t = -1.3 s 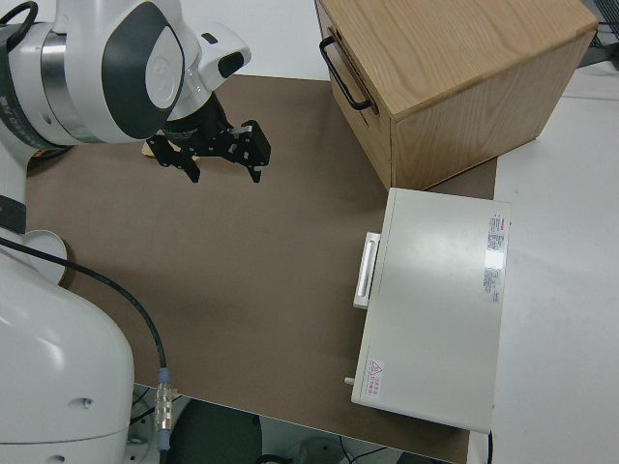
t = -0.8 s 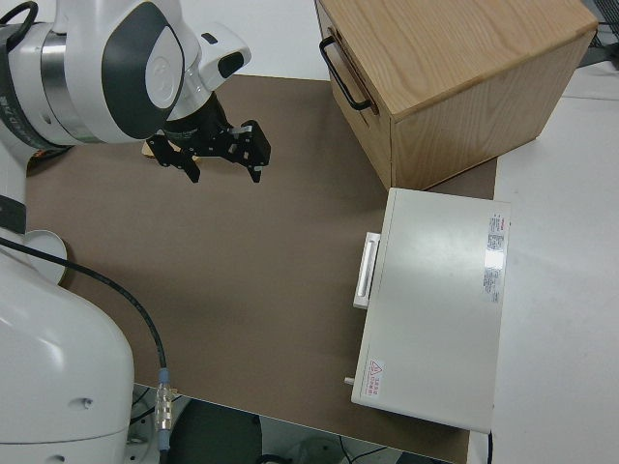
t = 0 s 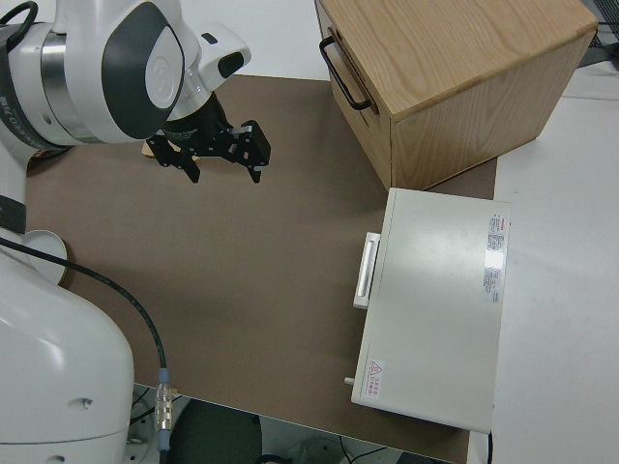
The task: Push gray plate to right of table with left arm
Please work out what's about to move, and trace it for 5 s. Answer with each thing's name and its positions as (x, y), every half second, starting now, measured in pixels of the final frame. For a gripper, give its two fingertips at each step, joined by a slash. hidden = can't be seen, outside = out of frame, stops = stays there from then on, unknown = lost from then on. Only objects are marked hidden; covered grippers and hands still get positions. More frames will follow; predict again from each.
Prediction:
gray plate: (33, 264) (33, 264) (33, 264) (33, 264) (33, 264) (33, 264) (33, 264) (34, 260) (35, 256) (40, 255) (72, 258)
left gripper: outside outside outside outside outside outside outside outside outside (10, 261)/(8, 264) (41, 264)/(38, 267)

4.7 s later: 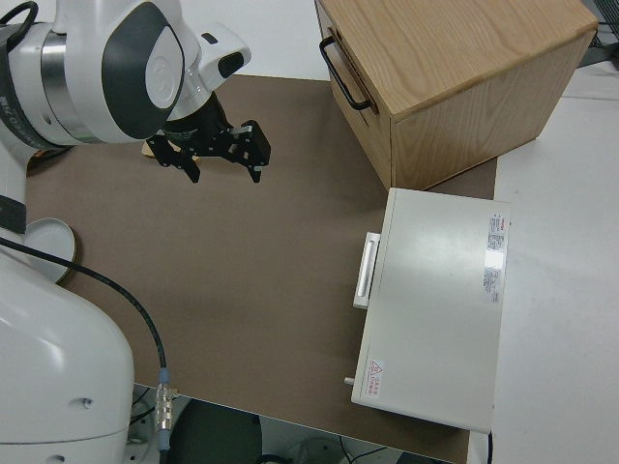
gray plate: (42, 254) (88, 260) (133, 266) (165, 267) (188, 265) stops
left gripper: (10, 261)/(8, 264) (56, 266)/(54, 269) (102, 271)/(100, 274) (134, 274)/(131, 276) (157, 274)/(154, 276) (163, 271)/(151, 276) (135, 252)/(123, 253) (105, 231)/(94, 227) outside outside outside

